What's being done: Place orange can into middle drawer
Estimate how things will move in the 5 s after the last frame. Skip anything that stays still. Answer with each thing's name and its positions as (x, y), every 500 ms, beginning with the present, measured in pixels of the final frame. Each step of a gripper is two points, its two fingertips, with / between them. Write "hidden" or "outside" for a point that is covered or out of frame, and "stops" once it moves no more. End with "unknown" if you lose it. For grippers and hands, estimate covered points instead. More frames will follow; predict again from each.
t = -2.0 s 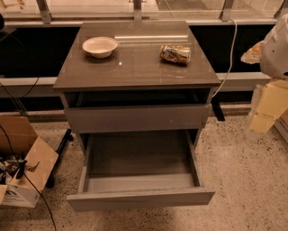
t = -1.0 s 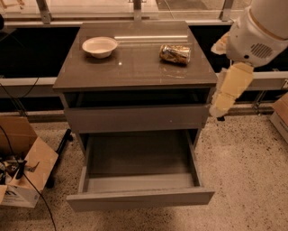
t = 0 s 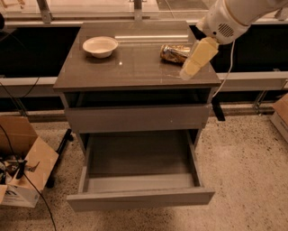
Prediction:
orange can: (175, 54) (175, 54) (175, 54) (175, 54) (175, 54) (175, 54) (175, 54) (175, 54) (173, 54) (171, 52) (168, 46)
robot gripper: (185, 77)/(184, 67) (180, 66)/(179, 57) (181, 59)/(180, 51) (174, 57)/(173, 49) (166, 54)/(167, 47) (163, 54)/(164, 47) (168, 60)/(168, 52) (168, 61)/(168, 53) (169, 58)/(169, 53) (168, 55)/(169, 50) (166, 49)/(167, 45)

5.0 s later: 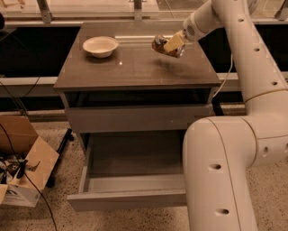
orange can: (168, 46) (166, 27) (170, 9) (183, 4) (183, 16) (176, 35) (170, 65) (159, 95) (150, 116) (147, 121) (148, 112)
robot gripper: (166, 49)/(167, 45) (166, 30)/(167, 26) (169, 13)/(170, 8) (182, 9)/(181, 3) (181, 21)/(181, 14) (173, 41)/(173, 33) (168, 71)/(168, 62) (157, 101)/(158, 92) (149, 122)/(150, 115) (145, 127)/(147, 119) (145, 118)/(148, 111)

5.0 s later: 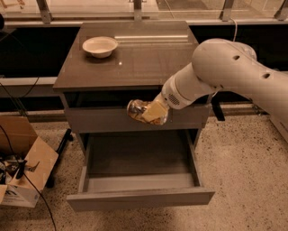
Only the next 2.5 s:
orange can: (148, 112) (153, 84) (158, 56) (164, 43) (172, 61) (177, 73)
robot gripper: (145, 118)/(148, 111) (150, 90)/(153, 83) (155, 63)/(158, 55) (158, 46)/(160, 37) (154, 50)/(157, 39) (151, 53)/(154, 41)

